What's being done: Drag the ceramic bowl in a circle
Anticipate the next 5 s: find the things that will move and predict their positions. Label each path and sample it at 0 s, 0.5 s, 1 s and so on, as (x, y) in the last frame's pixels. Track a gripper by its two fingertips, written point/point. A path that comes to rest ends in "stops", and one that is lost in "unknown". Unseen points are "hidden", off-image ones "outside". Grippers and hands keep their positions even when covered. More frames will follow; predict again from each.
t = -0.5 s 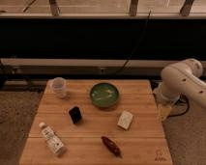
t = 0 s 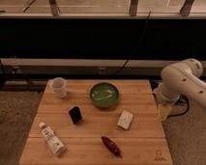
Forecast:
robot's right gripper: (157, 118)/(151, 95) (157, 118)/(151, 95) (157, 118)/(151, 95) (156, 117)/(149, 94) (149, 110)/(140, 89) (142, 106)/(132, 87) (138, 104)/(126, 87) (134, 103)/(121, 87) (130, 101)/(116, 87) (128, 102)/(113, 89) (127, 105)/(111, 92)

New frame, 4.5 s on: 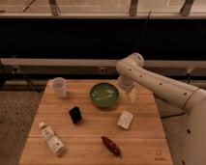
green ceramic bowl: (104, 95) (104, 95) (104, 96) (104, 96) (104, 97) (103, 97) (103, 98) (103, 98) stops
robot's right gripper: (128, 102)/(113, 89) (127, 105)/(111, 92) (126, 106)/(110, 95) (125, 107)/(110, 95) (126, 107)/(110, 96) (126, 107)/(111, 96) (126, 107)/(111, 96) (125, 107)/(112, 98) (122, 106)/(114, 100) (117, 106)/(116, 106) (111, 109)/(110, 108)

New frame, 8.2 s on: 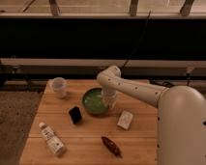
green ceramic bowl: (97, 101) (93, 95) (99, 90) (108, 95) (112, 100) (109, 107) (98, 107) (94, 100) (94, 93) (103, 91) (110, 91)
robot's right gripper: (107, 109)/(106, 109) (103, 102)/(102, 102) (110, 97)/(108, 97) (121, 100)/(119, 99) (123, 111)/(122, 110) (119, 116)/(118, 115) (108, 115)/(106, 115) (104, 107)/(103, 107) (105, 98)/(103, 98) (115, 96)/(113, 95) (122, 100)/(120, 99)

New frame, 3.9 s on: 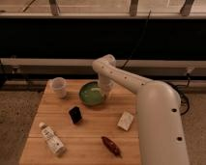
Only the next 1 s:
green ceramic bowl: (93, 93) (101, 91) (110, 91)
robot's right gripper: (104, 99)/(103, 99) (112, 96)/(110, 95) (121, 99)/(119, 98)

